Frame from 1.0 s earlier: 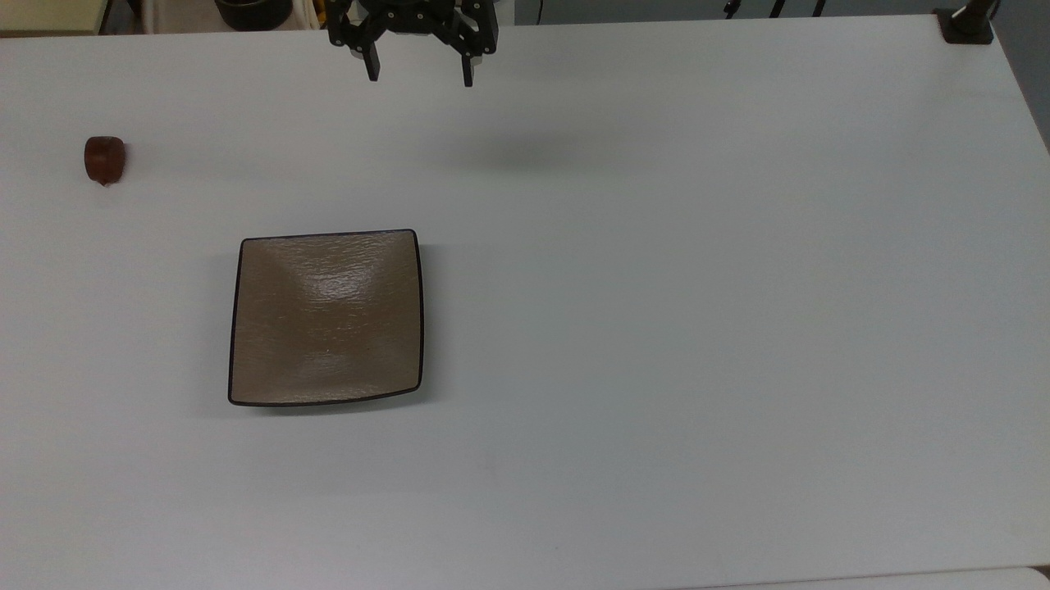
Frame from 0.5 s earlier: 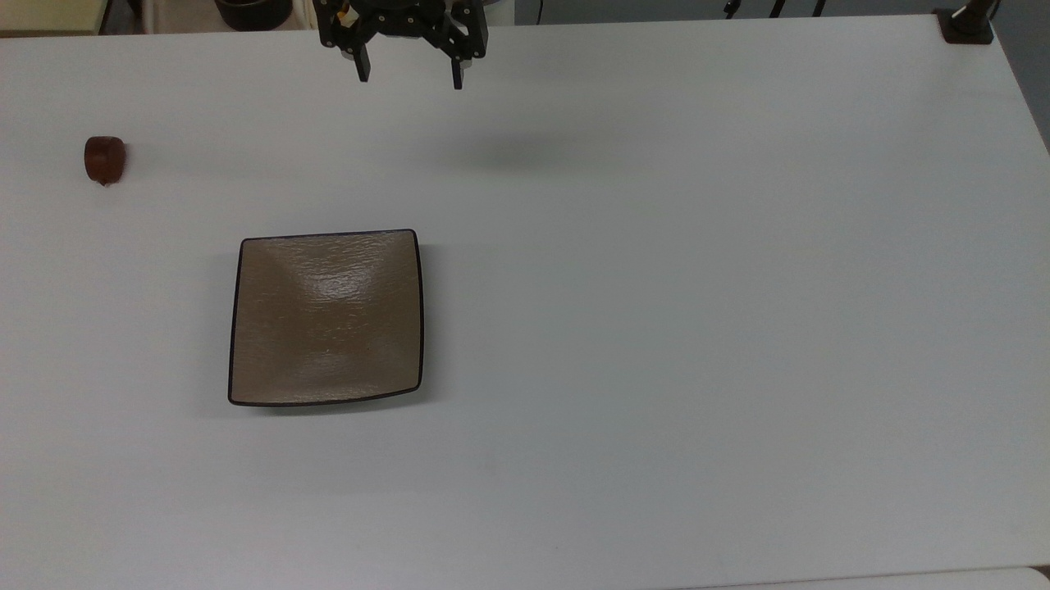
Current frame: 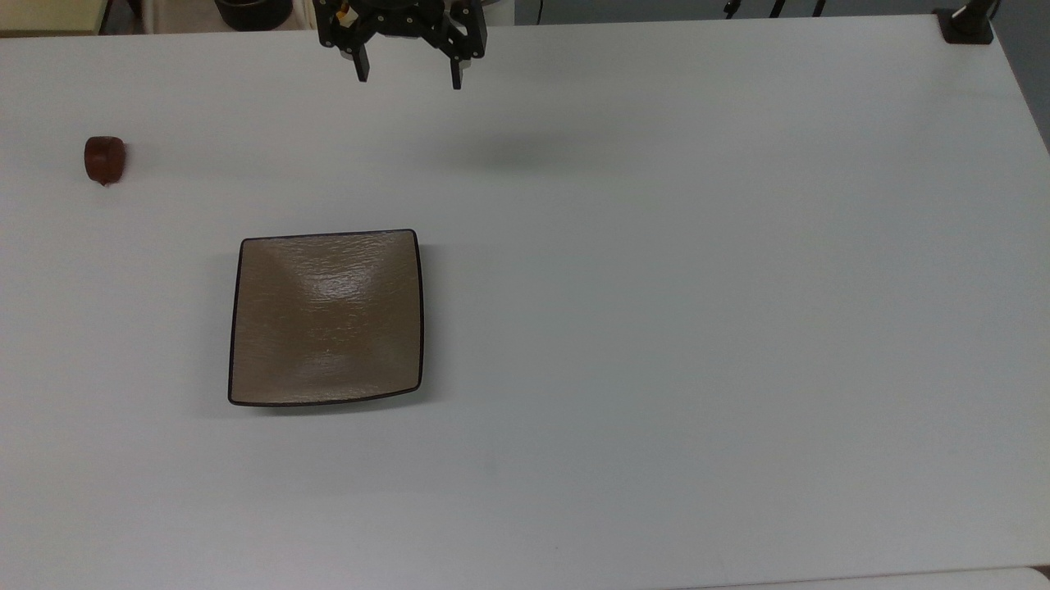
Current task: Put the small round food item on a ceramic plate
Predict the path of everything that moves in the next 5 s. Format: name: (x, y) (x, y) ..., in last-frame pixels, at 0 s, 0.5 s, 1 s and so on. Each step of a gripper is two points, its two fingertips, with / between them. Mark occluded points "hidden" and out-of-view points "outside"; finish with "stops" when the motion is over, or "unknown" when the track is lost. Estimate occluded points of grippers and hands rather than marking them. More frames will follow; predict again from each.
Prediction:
small reddish-brown food item: (105, 161) (105, 161) (105, 161) (105, 161) (105, 161) (105, 161) (105, 161) (105, 161) (104, 161) (107, 160) (186, 199)
gripper: (367, 76)/(452, 82) (304, 63)/(388, 73) (178, 39)/(262, 48) (80, 45)/(164, 60) (50, 108)/(128, 128) (56, 135)/(127, 156) (67, 145)/(136, 161) (93, 158)/(127, 165) (103, 163)/(114, 165) (102, 153)/(112, 154) (189, 195)/(200, 197)

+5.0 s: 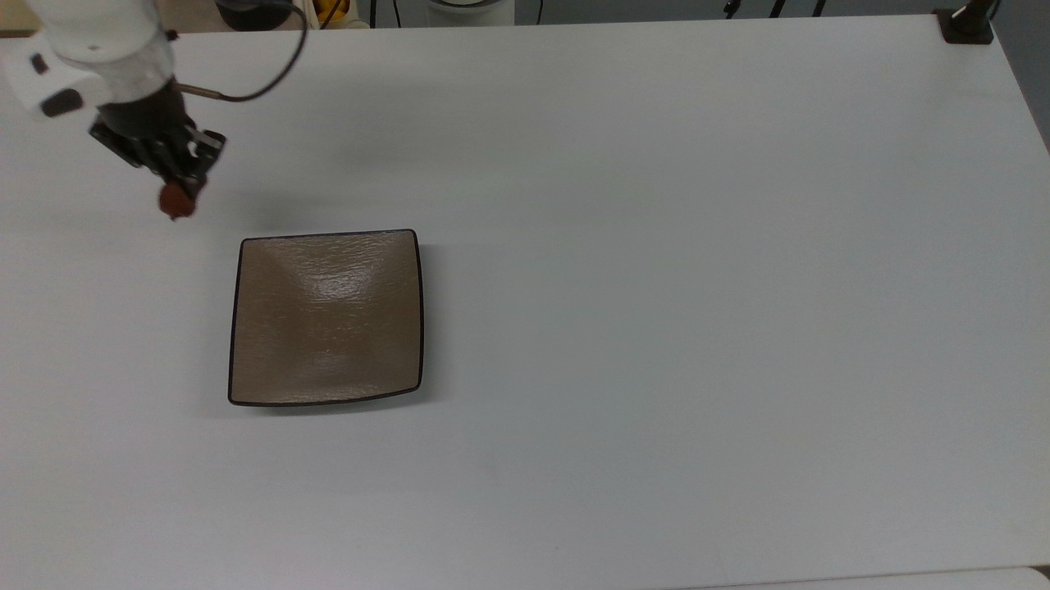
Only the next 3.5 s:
small reddish-brown food item: (179, 195) (283, 265) (291, 315) stops
gripper: (181, 191)/(192, 193) (283, 259)/(298, 262) (286, 305)/(319, 316) (263, 294)/(331, 318) (263, 217)/(337, 236) (289, 111)/(369, 121) (331, 72)/(412, 79) (339, 74)/(419, 79)

